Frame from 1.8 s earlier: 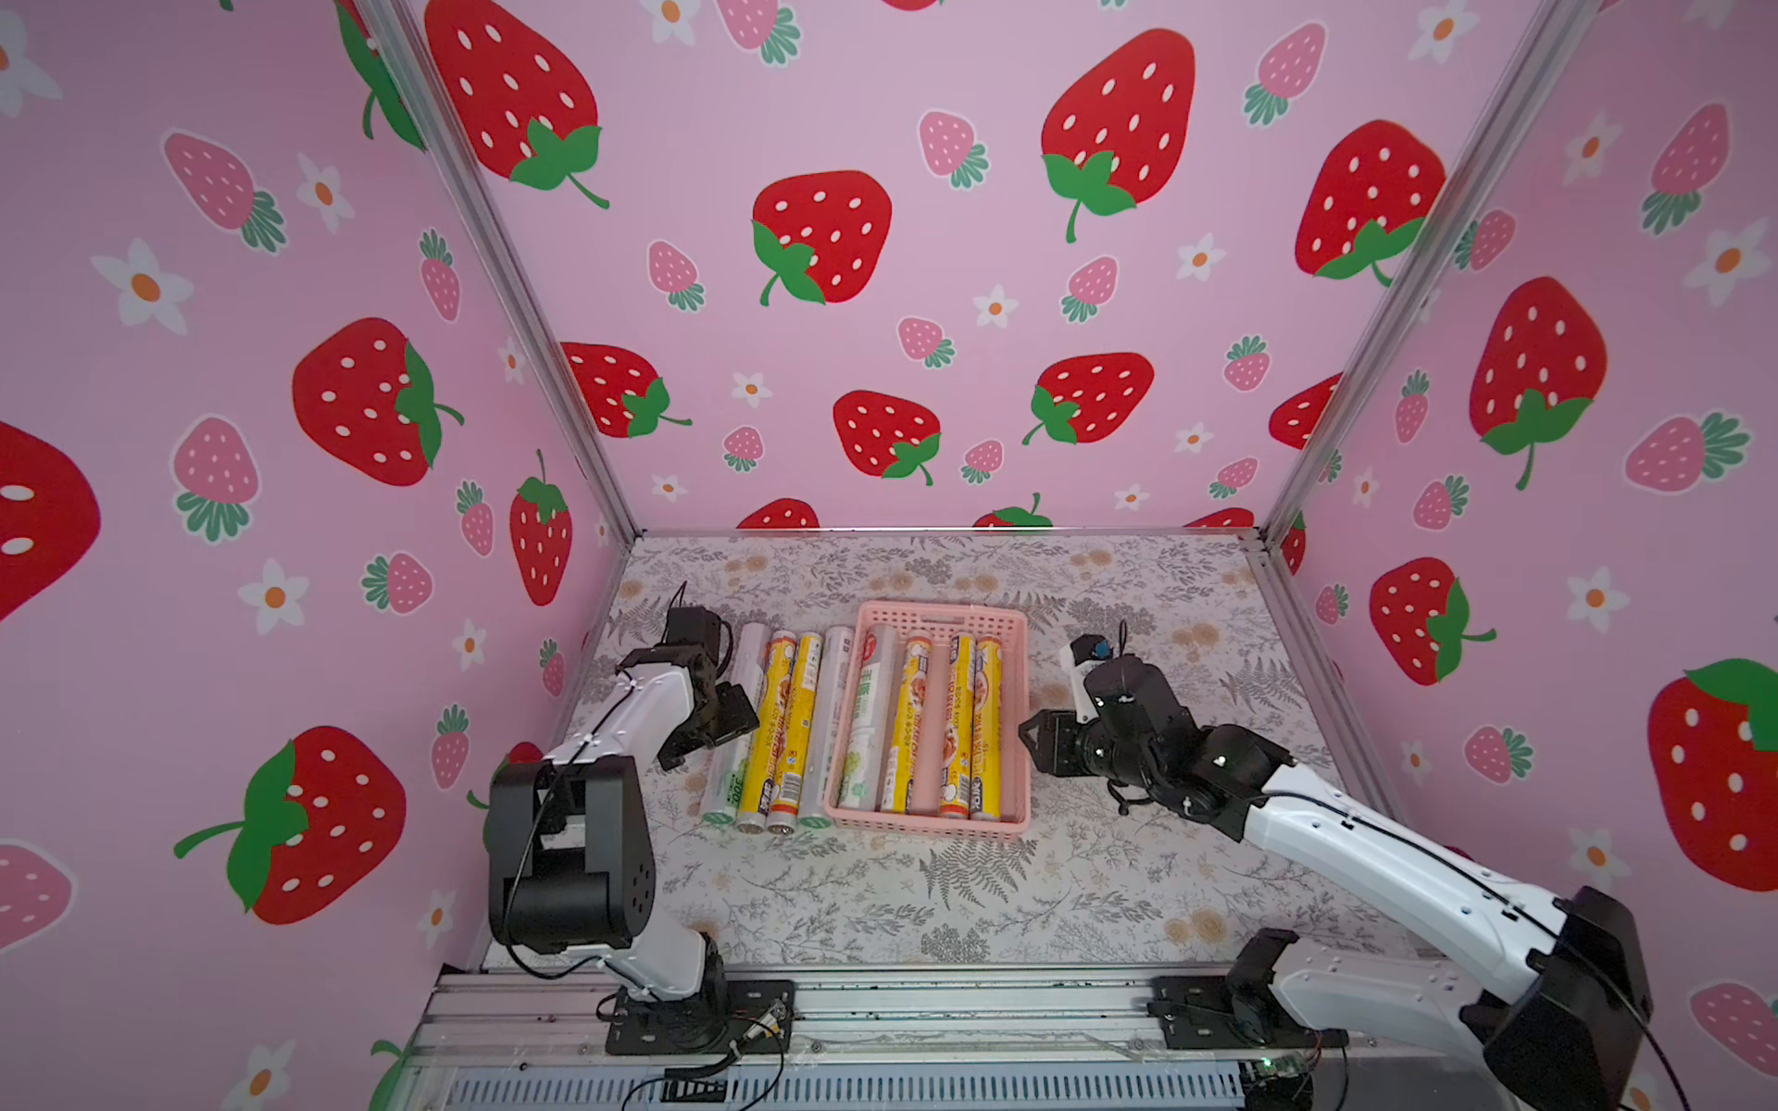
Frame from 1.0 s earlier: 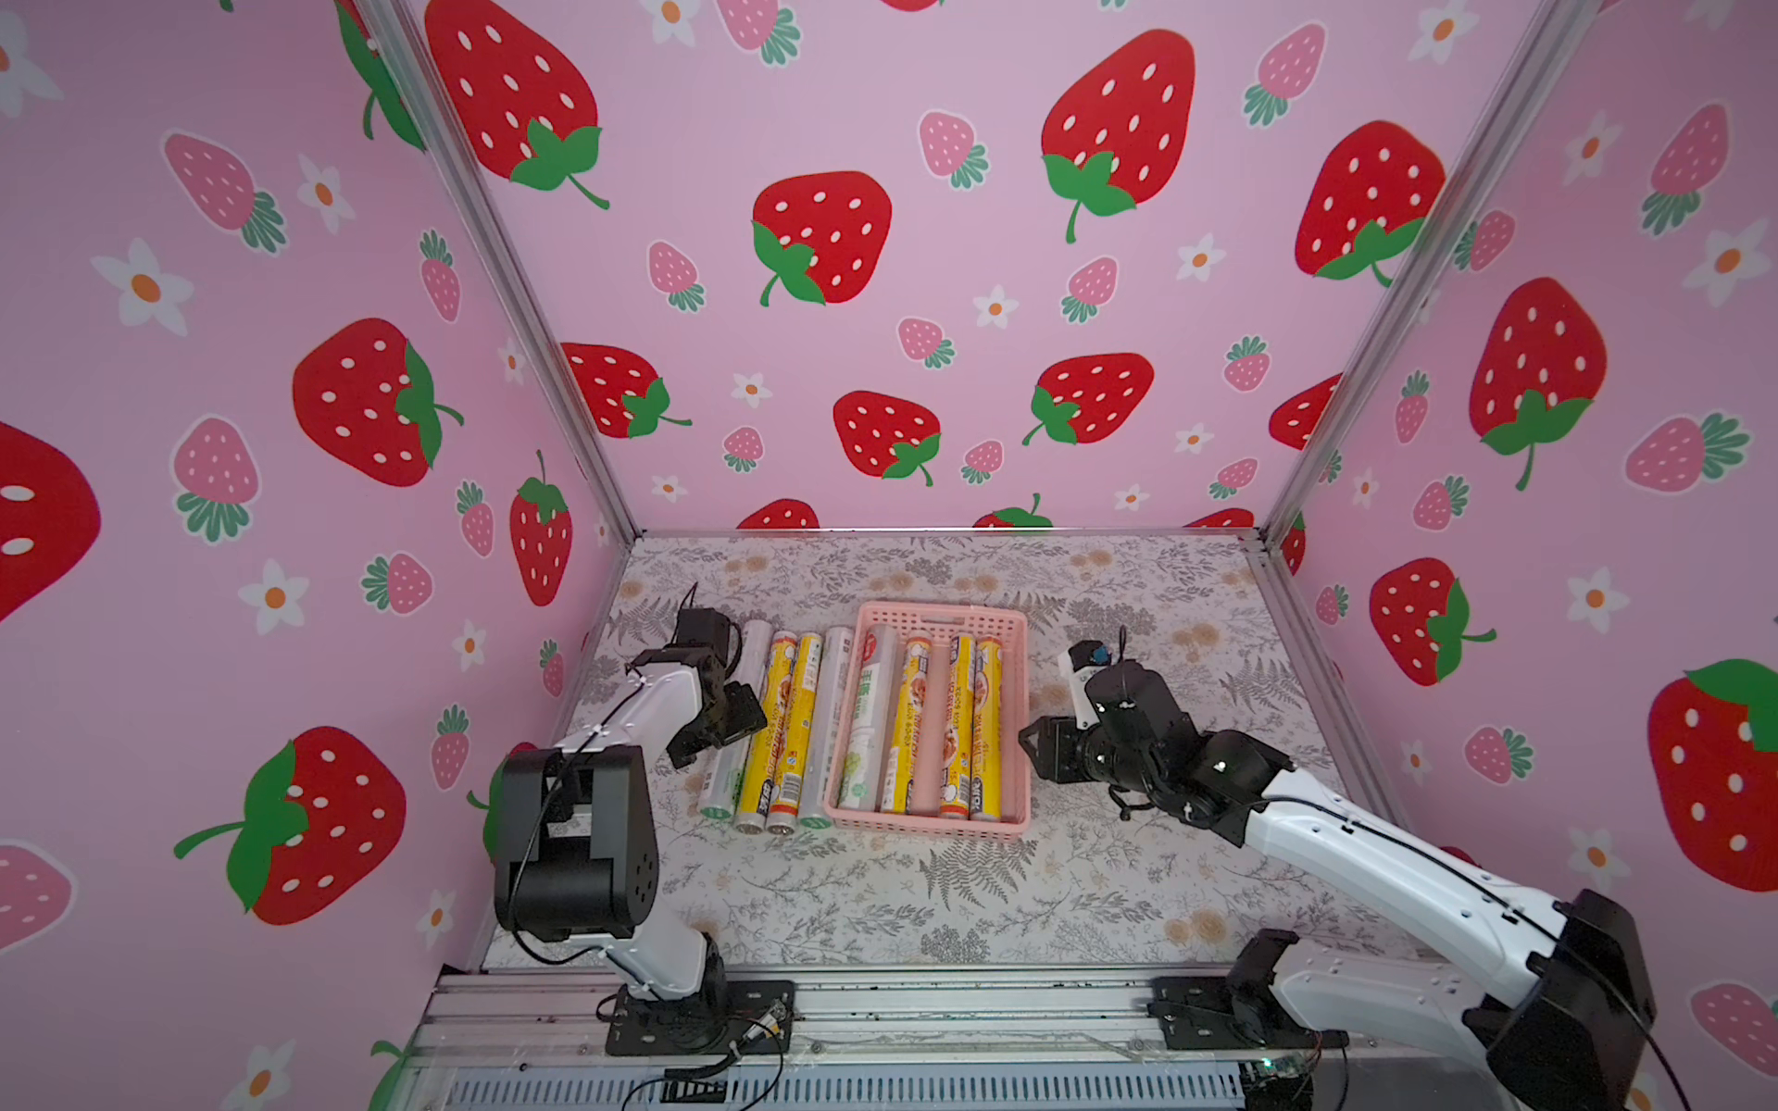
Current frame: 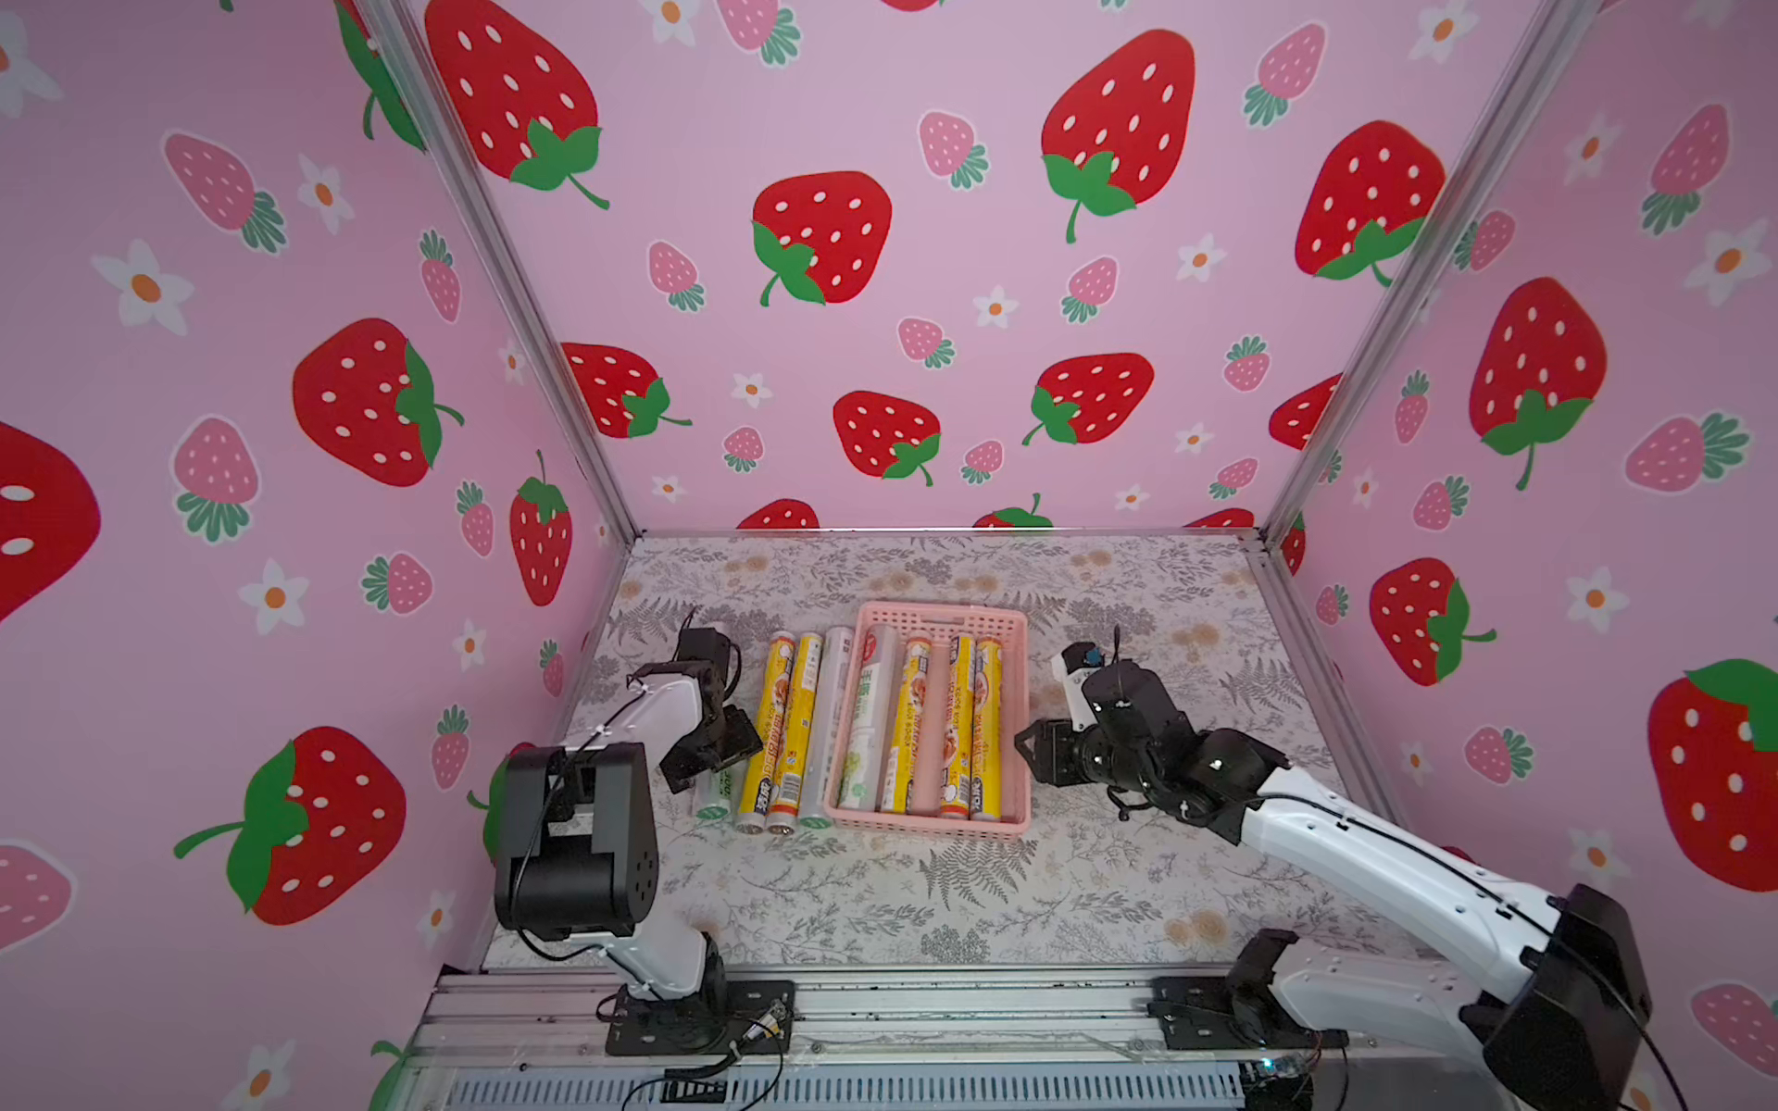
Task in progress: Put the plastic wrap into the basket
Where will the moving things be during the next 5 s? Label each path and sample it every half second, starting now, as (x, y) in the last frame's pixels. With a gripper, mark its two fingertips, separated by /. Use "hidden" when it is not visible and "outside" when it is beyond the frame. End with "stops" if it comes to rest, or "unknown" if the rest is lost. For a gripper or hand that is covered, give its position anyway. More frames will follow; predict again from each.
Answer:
white plastic wrap roll with green end: (720, 725) (715, 725) (707, 725) (704, 724) (703, 723) (704, 726) (705, 728) (701, 727) (760, 713) (864, 694) (903, 714)
left gripper: (692, 764)/(753, 742) (696, 764)/(746, 746) (695, 768)/(742, 749) (694, 768)/(740, 750) (694, 768)/(741, 751) (695, 776)/(750, 757) (697, 780)/(755, 761) (695, 780)/(750, 761) (746, 767)/(795, 757) (836, 744)/(878, 750) (878, 767)/(920, 767)

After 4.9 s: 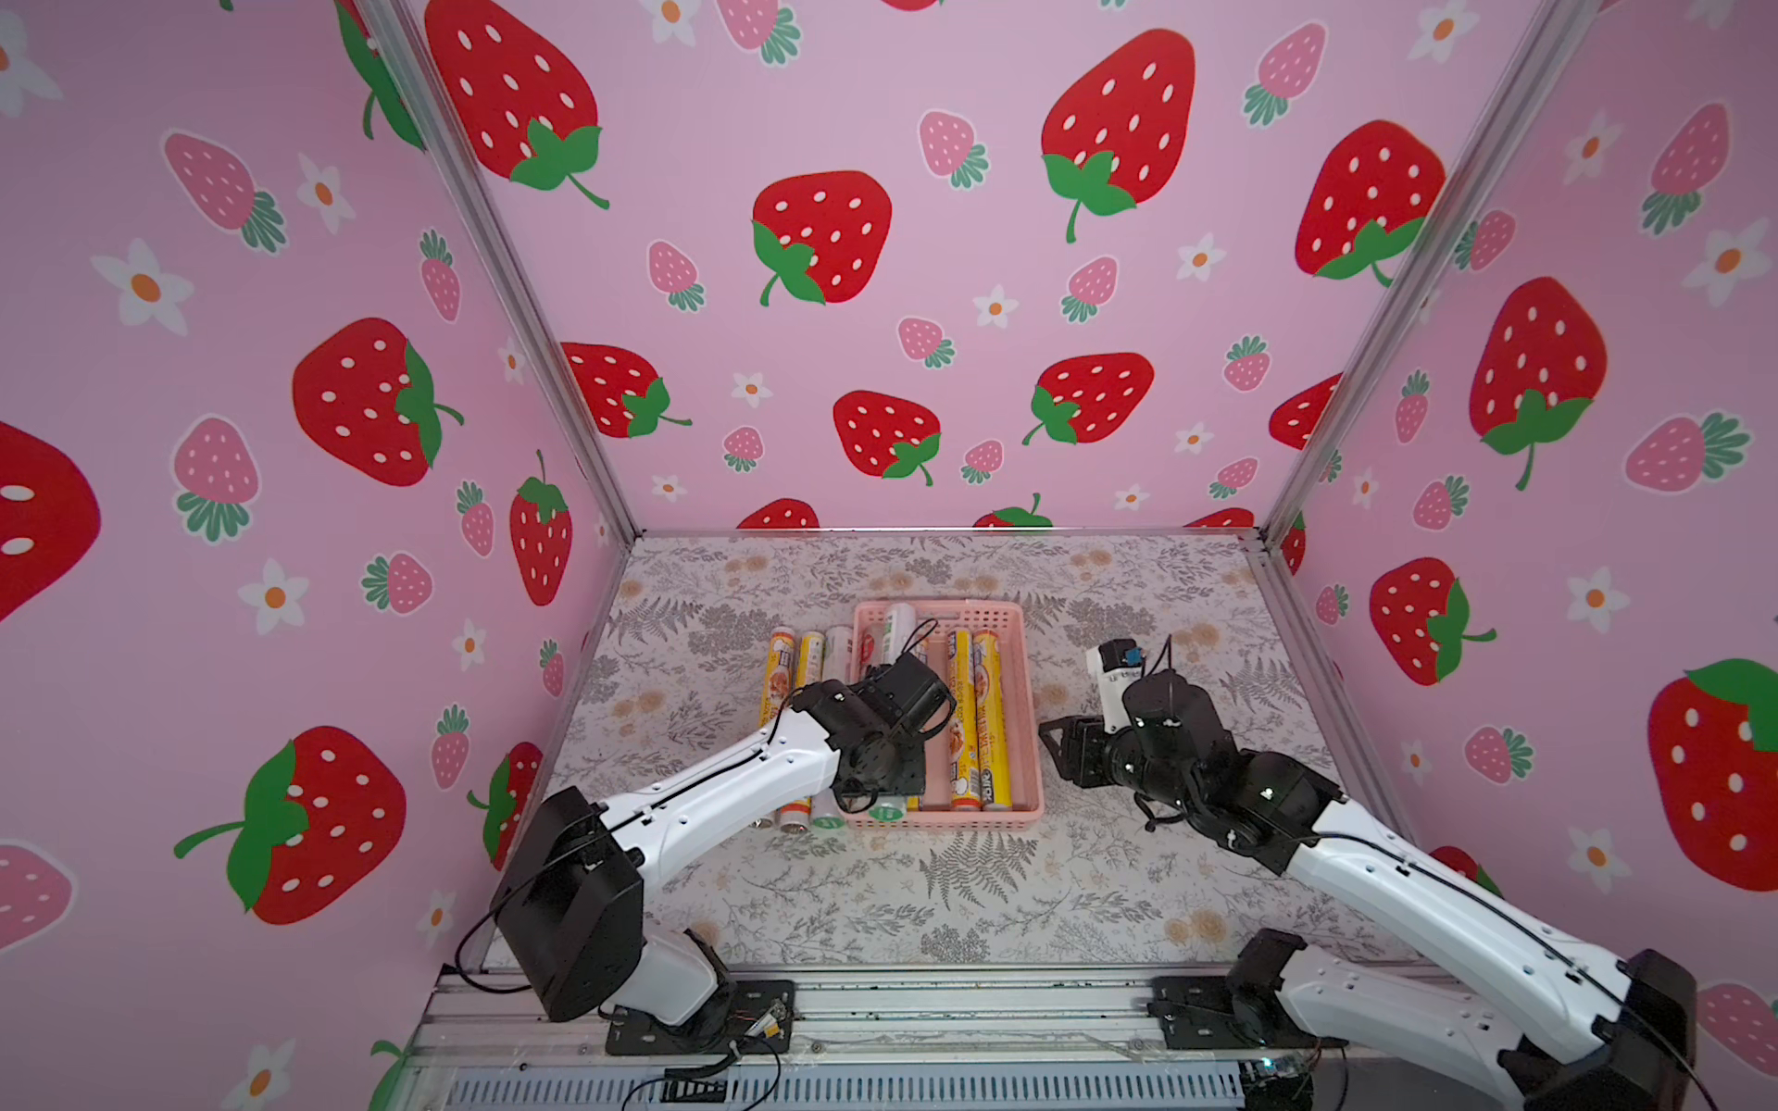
white plastic wrap roll with green end: (895, 705) (912, 714) (924, 715) (936, 716) stops
left gripper: (872, 758)/(914, 761) (889, 765)/(931, 766) (904, 763)/(947, 765) (918, 762)/(963, 764) (910, 757)/(960, 760) (831, 735)/(884, 737) (729, 767)/(783, 758) stops
right gripper: (1039, 725)/(1053, 755) (1039, 735)/(1054, 766) (1039, 742)/(1055, 774) (1039, 748)/(1056, 781) (1037, 748)/(1054, 781) (1022, 739)/(1036, 767) (1003, 741)/(1014, 766) stops

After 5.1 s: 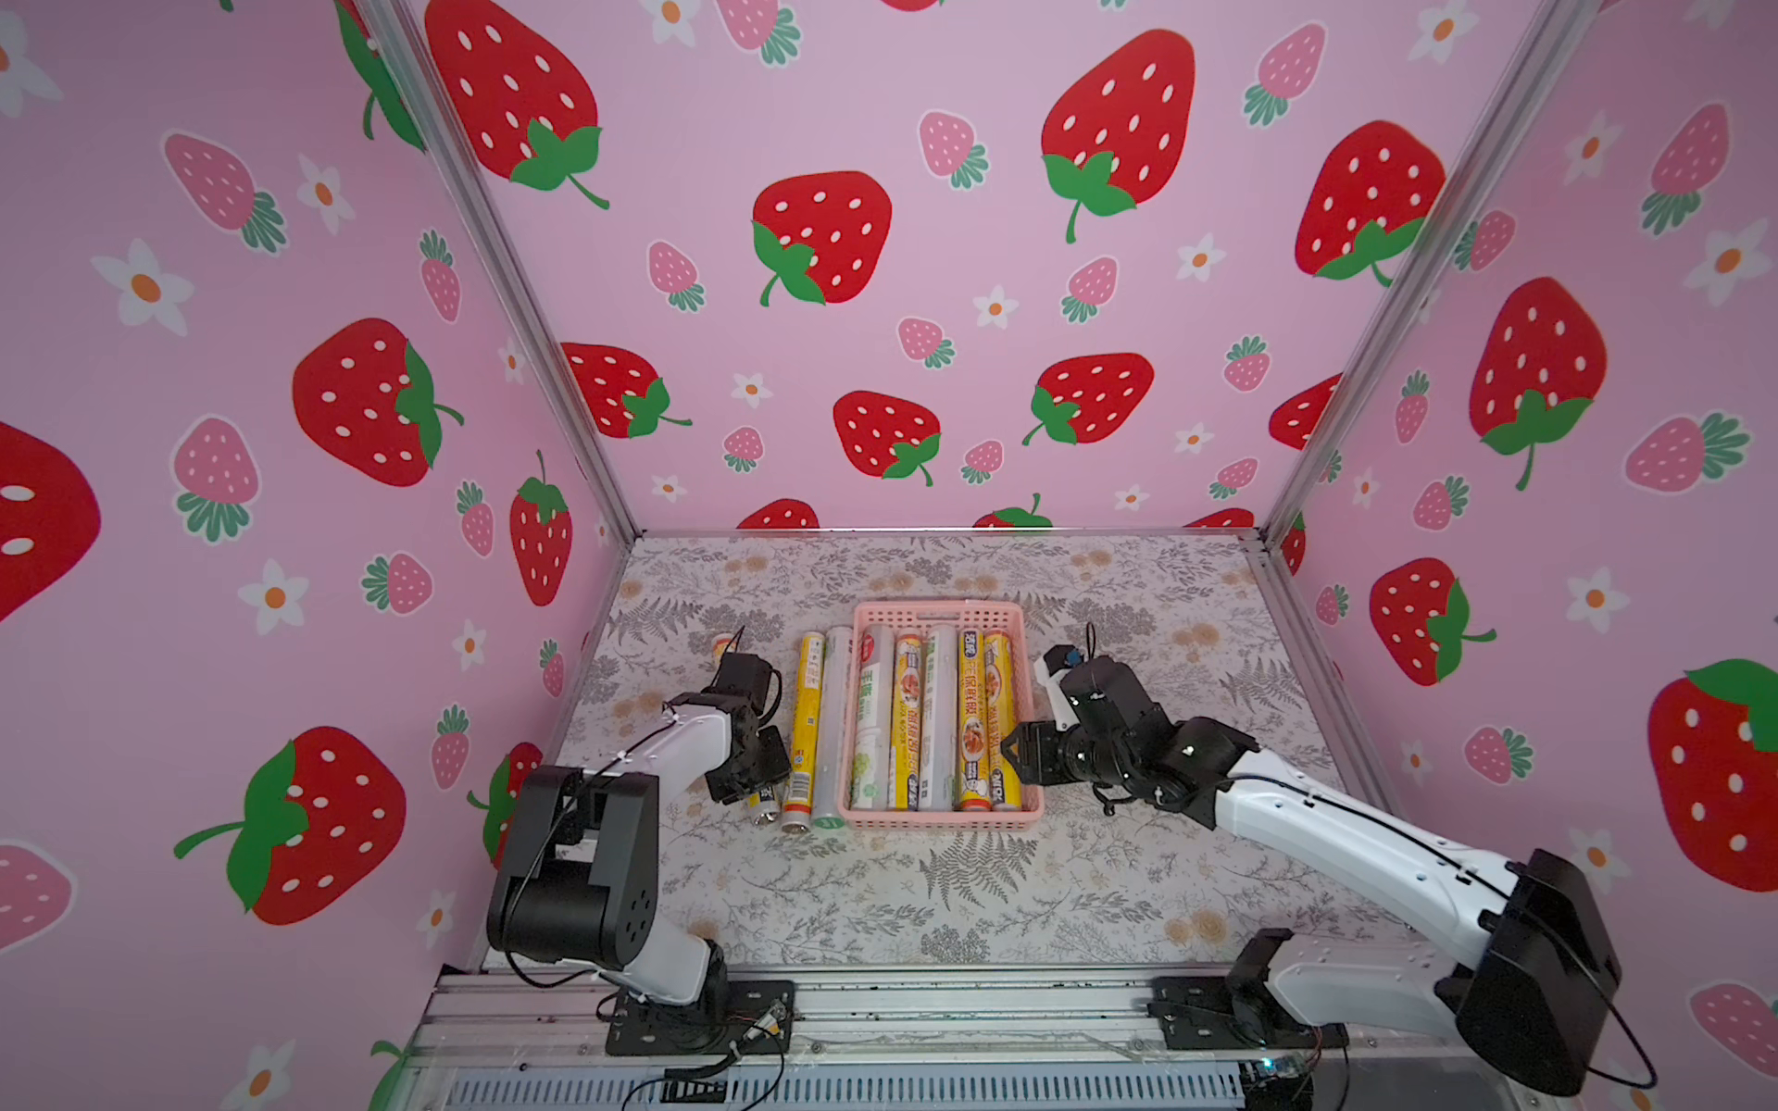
yellow-orange plastic wrap roll: (747, 725) (739, 708) (799, 686) (933, 680) (969, 700) (986, 713) stops
left gripper: (739, 775)/(781, 761) (735, 766)/(777, 754) (791, 752)/(832, 745) (913, 744)/(954, 744) (950, 758)/(991, 758) (965, 768)/(1012, 768) (937, 753)/(991, 753) (817, 729)/(870, 726) (785, 744)/(839, 736) (761, 758)/(818, 747) (760, 767)/(819, 754)
right gripper: (1000, 739)/(1011, 764) (1002, 734)/(1013, 760) (1007, 710)/(1020, 738) (1021, 682)/(1033, 710) (1020, 688)/(1031, 714) (1018, 689)/(1029, 714) (1017, 675)/(1030, 701) (1011, 662)/(1022, 690) (1011, 679)/(1022, 705) (1012, 693)/(1023, 718) (1014, 697)/(1025, 722)

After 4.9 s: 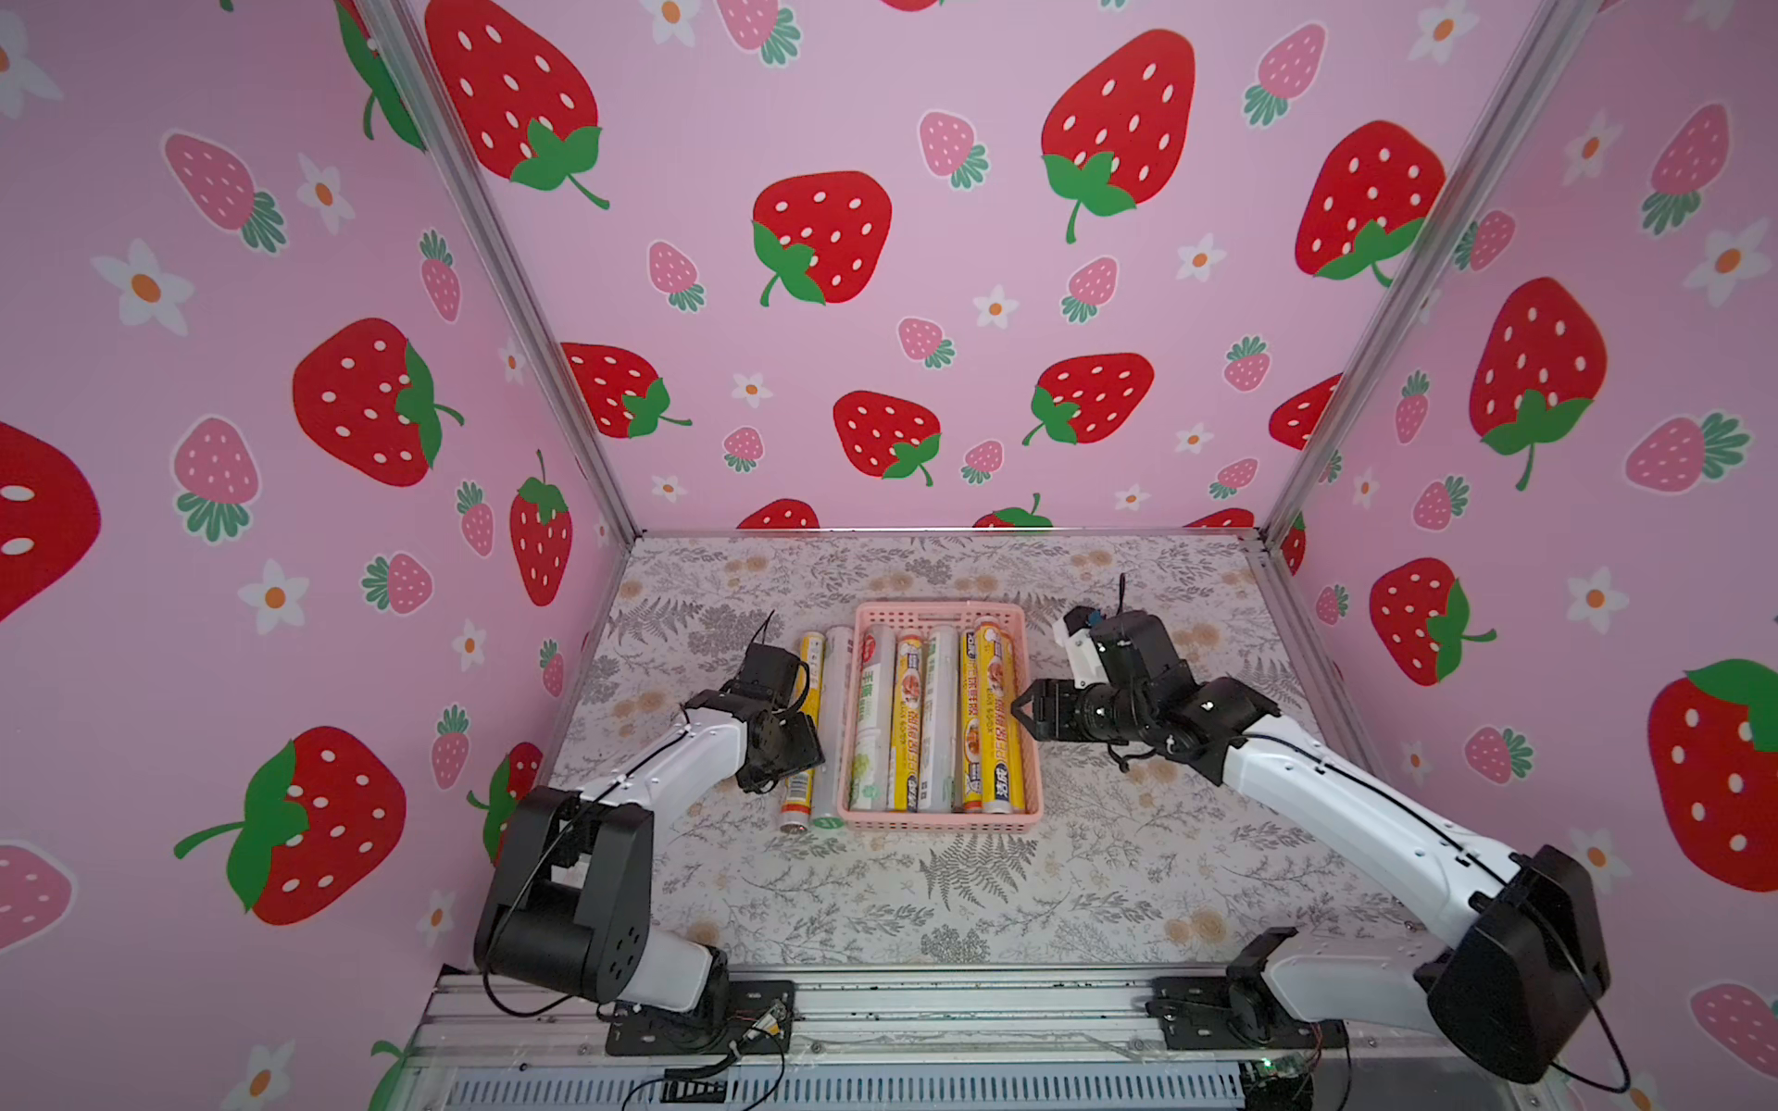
yellow plastic wrap roll: (803, 730) (786, 730) (771, 730) (751, 712) (845, 687) (916, 690) (931, 698) (938, 707) (949, 714) stops
left gripper: (761, 767)/(822, 753) (758, 767)/(808, 758) (756, 769)/(798, 761) (743, 759)/(784, 751) (826, 739)/(865, 737) (892, 737)/(930, 740) (909, 745)/(948, 748) (914, 750)/(957, 753) (904, 750)/(954, 752) (828, 730)/(880, 727) (788, 732)/(841, 726)
right gripper: (1014, 697)/(1025, 722) (1014, 697)/(1025, 722) (1014, 695)/(1025, 720) (1014, 694)/(1025, 719) (1005, 686)/(1017, 711) (1003, 684)/(1014, 709) (1005, 686)/(1016, 711) (998, 683)/(1009, 708) (986, 677)/(997, 702) stops

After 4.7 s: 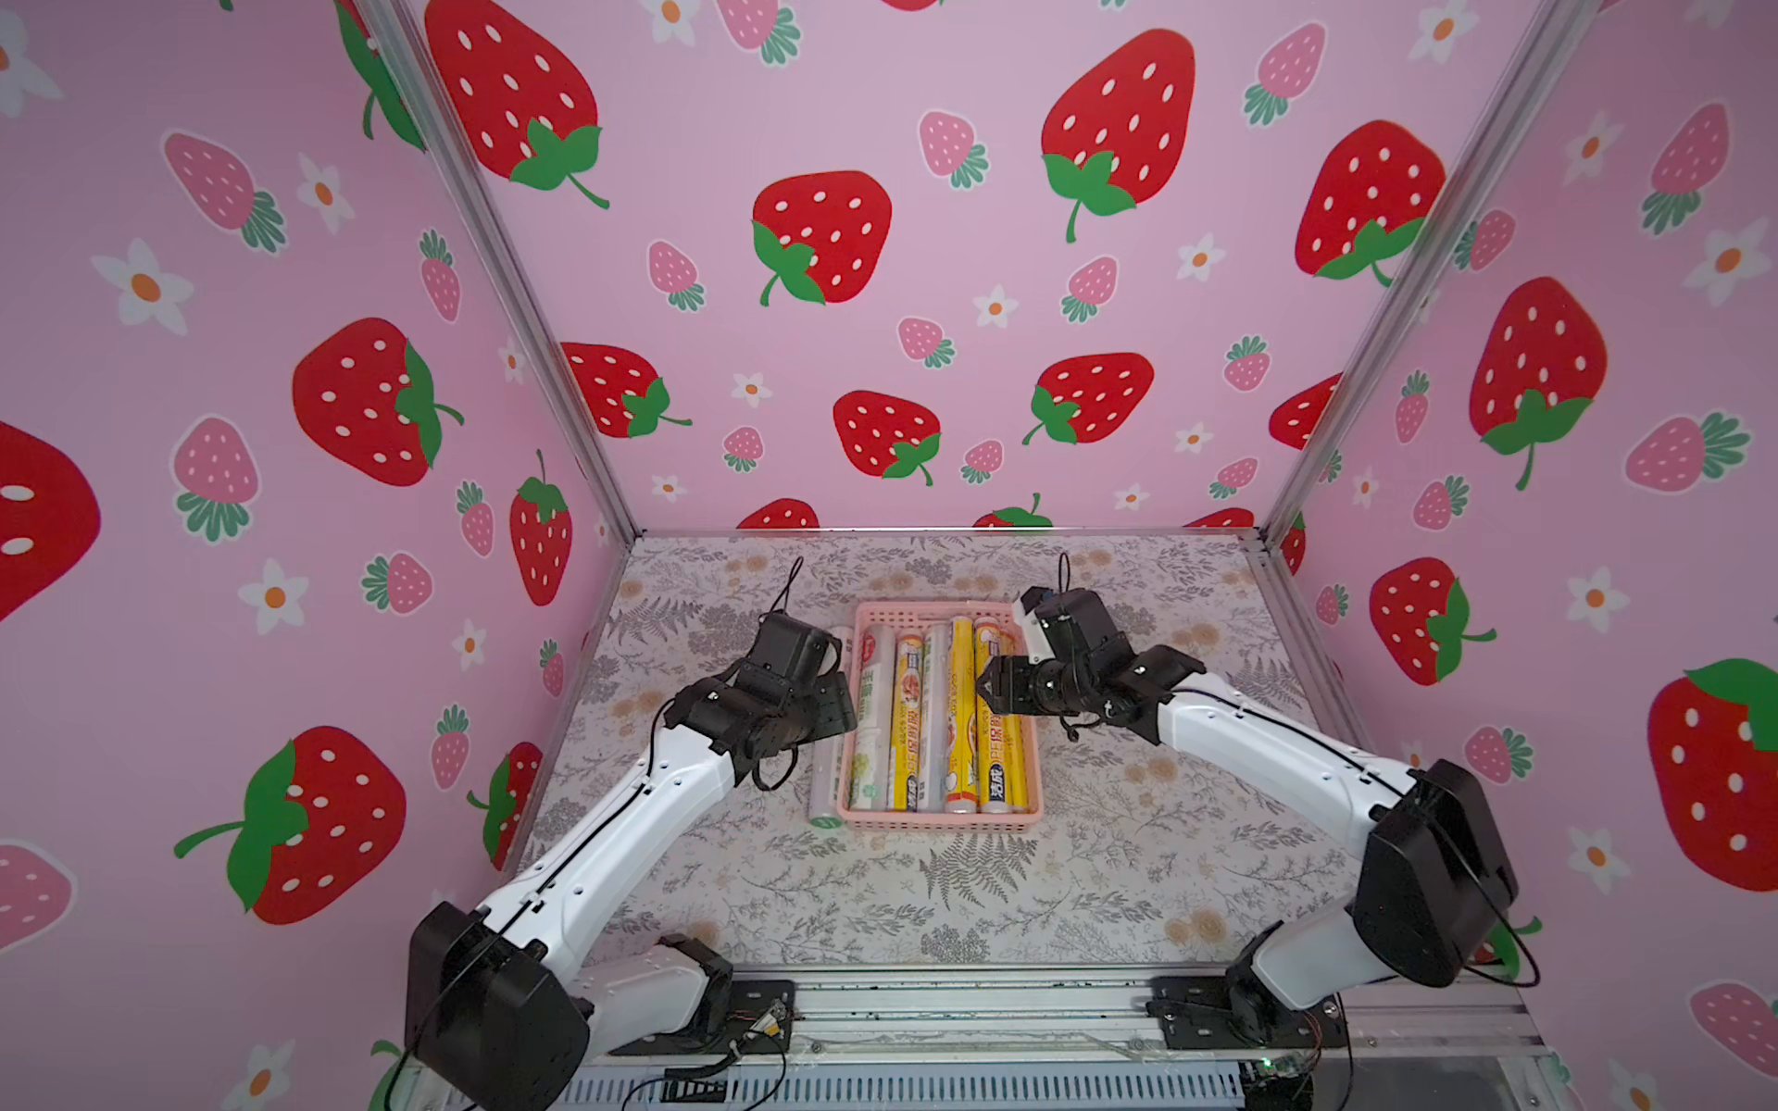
white plastic wrap roll with green end: (831, 725) (831, 725) (831, 725) (829, 723) (810, 722) (799, 724) (792, 727) (779, 727) (762, 720) (800, 725) (848, 716)
left gripper: (797, 722)/(850, 717) (782, 739)/(835, 732) (777, 749)/(833, 739) (782, 744)/(840, 733) (779, 744)/(830, 739) (775, 747)/(821, 744) (771, 753)/(814, 750) (760, 758)/(803, 755) (743, 753)/(787, 751) (775, 750)/(820, 750) (822, 741)/(865, 743)
right gripper: (978, 675)/(989, 700) (989, 690)/(999, 715) (1000, 703)/(1008, 728) stops

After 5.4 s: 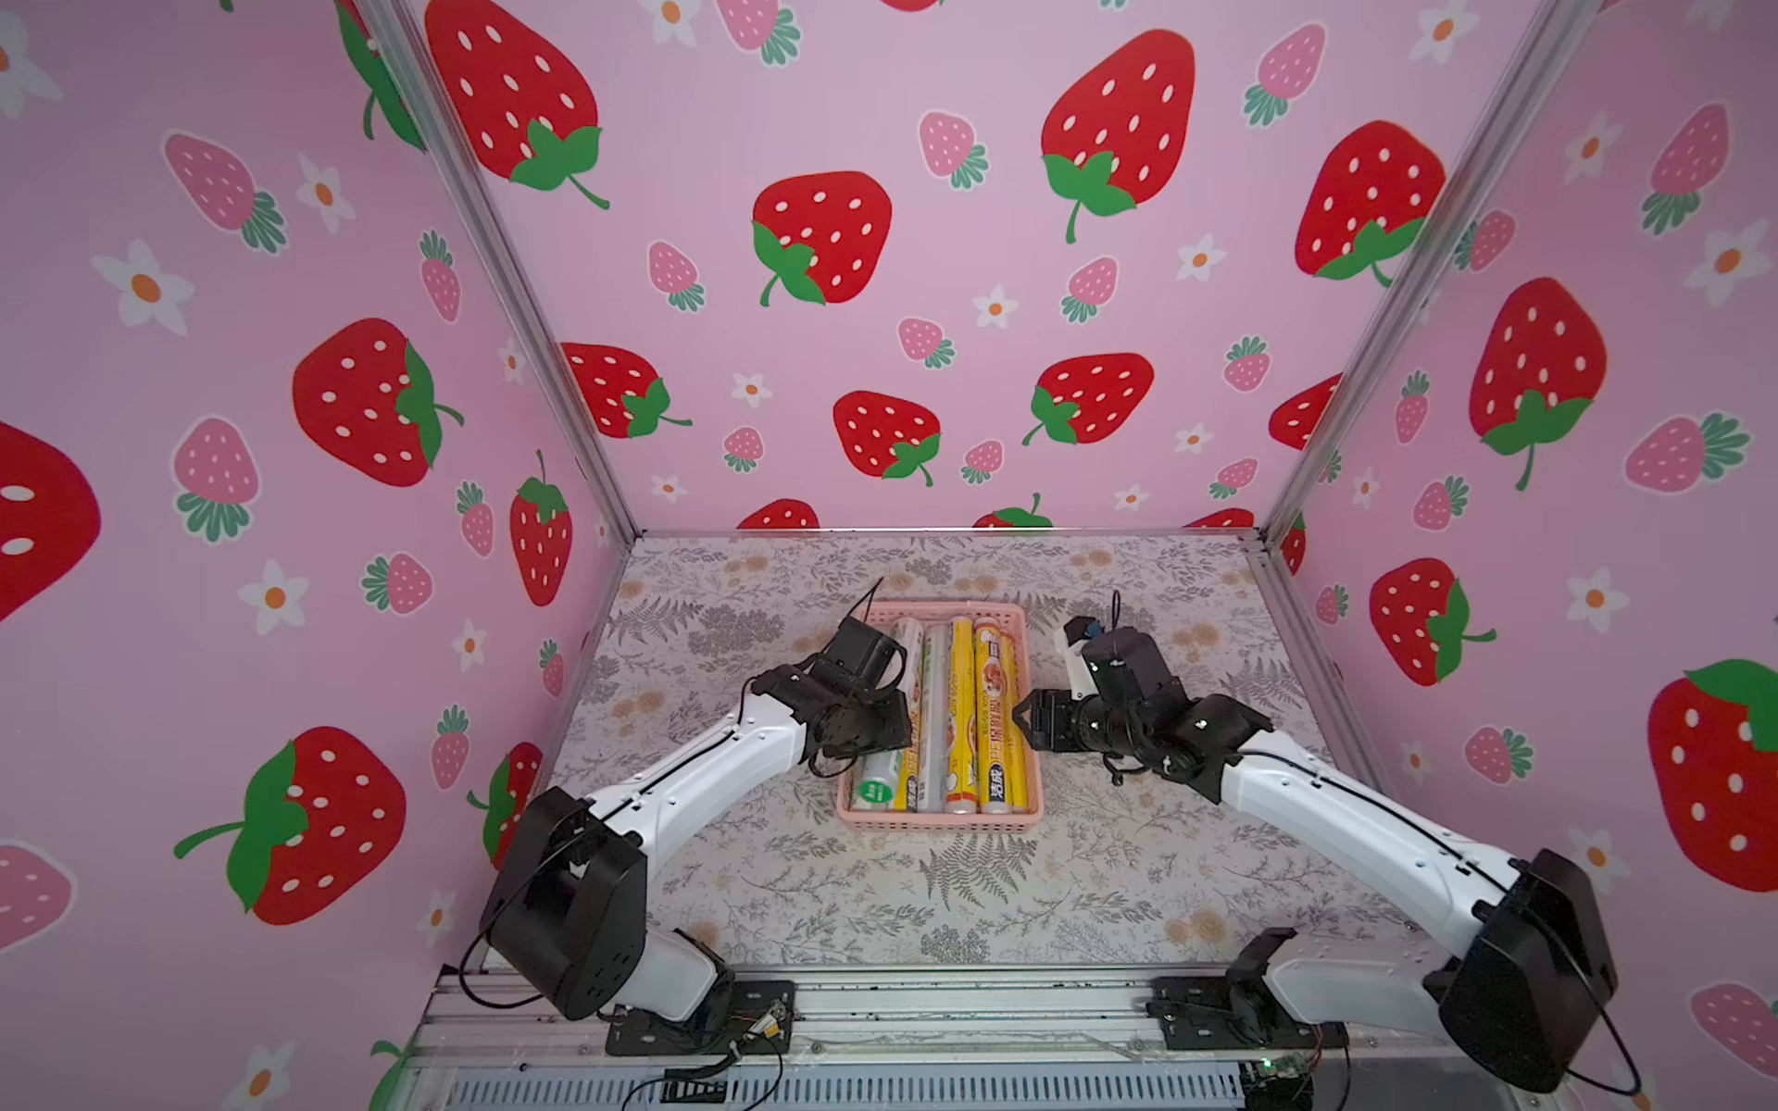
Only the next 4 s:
left gripper: (864, 733)/(906, 736) (878, 735)/(920, 737) (892, 736)/(933, 739) (885, 726)/(936, 728) (821, 710)/(891, 707) (711, 711)/(806, 699) (675, 714)/(768, 697) stops
right gripper: (1011, 708)/(1022, 733) (1013, 711)/(1024, 736) (1014, 714)/(1025, 739) (1015, 713)/(1026, 739) (1038, 709)/(1059, 732) (1095, 709)/(1159, 723) (1138, 702)/(1246, 714) (1152, 686)/(1254, 699) (1170, 683)/(1267, 697)

